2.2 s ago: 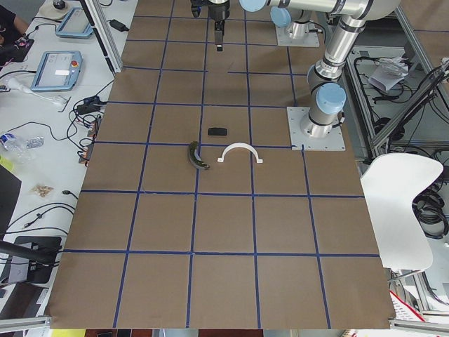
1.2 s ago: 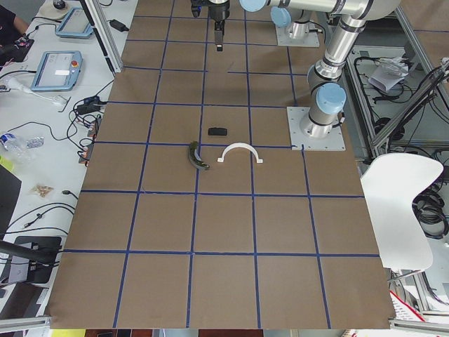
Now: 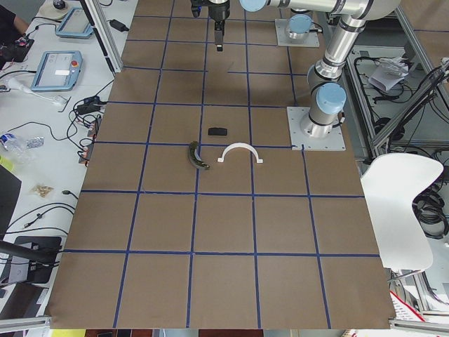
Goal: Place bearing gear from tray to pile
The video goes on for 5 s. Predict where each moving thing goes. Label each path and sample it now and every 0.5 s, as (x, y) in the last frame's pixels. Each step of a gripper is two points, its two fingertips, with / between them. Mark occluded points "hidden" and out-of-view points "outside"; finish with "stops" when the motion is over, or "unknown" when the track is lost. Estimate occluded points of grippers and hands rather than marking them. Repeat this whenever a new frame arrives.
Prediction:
small black bearing gear: hidden (209, 28) (211, 46) (214, 66) (215, 72) stops
robot's left gripper: (220, 52)/(221, 37) (220, 52)/(221, 37) (220, 52)/(221, 37) (220, 52)/(221, 37) (214, 56)/(216, 41) (204, 74)/(204, 59) (205, 73)/(207, 60) (210, 74)/(212, 61) (212, 76)/(214, 64) (215, 77)/(216, 67) (215, 75)/(216, 71)
robot's right gripper: (205, 0)/outside (210, 27)/(210, 24) (214, 50)/(214, 48) (216, 66)/(217, 64) (215, 69)/(217, 63) (205, 46)/(205, 36) (205, 10)/(203, 0) outside outside stops

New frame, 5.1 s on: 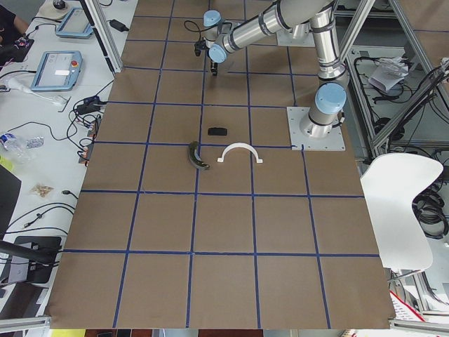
small black bearing gear: (215, 73) (209, 81) (203, 92) (205, 123) (208, 130) (210, 137) (213, 142) stops
robot's left gripper: (215, 75)/(216, 72) (209, 76)/(209, 73) (203, 95)/(204, 92) (206, 125)/(207, 122) (212, 142)/(214, 138) (211, 144)/(213, 137) (207, 142)/(211, 127) (198, 124)/(203, 110) (193, 110)/(197, 96) (199, 90)/(203, 75) (212, 71)/(215, 56)
robot's right gripper: outside outside outside outside outside outside outside (195, 0)/outside (199, 30)/(200, 28) (211, 60)/(212, 57) (217, 73)/(218, 71)

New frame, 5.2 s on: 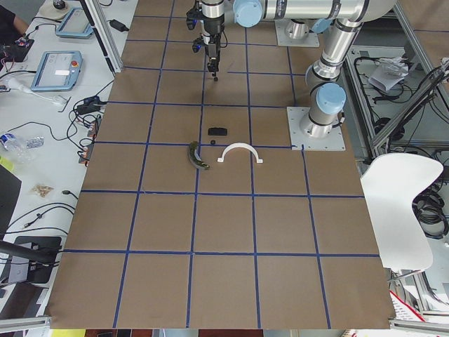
small black bearing gear: (215, 79) (215, 79) (215, 79) (215, 79) (215, 79) (215, 79) (215, 79) (215, 79) (212, 92) (208, 107) (205, 121)
robot's left gripper: (215, 64)/(218, 50) (219, 58)/(223, 44) (218, 61)/(221, 47) (216, 64)/(218, 51) (211, 73)/(213, 61) (213, 81)/(215, 70) (215, 83)/(217, 73) (215, 80)/(216, 77) (208, 82)/(208, 79) (201, 98)/(202, 95) (205, 121)/(206, 117)
robot's right gripper: (216, 74)/(218, 71) (203, 50)/(206, 40) (205, 4)/outside outside outside outside outside stops

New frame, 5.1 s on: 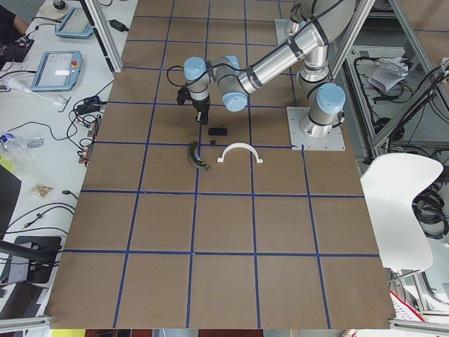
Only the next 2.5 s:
small black bearing gear: (204, 123) (215, 134) (222, 141) stops
robot's left gripper: (206, 124)/(207, 120) (219, 139)/(220, 135) (222, 144)/(223, 140) (219, 144)/(221, 134) (208, 124)/(212, 108) (207, 71)/(209, 57)

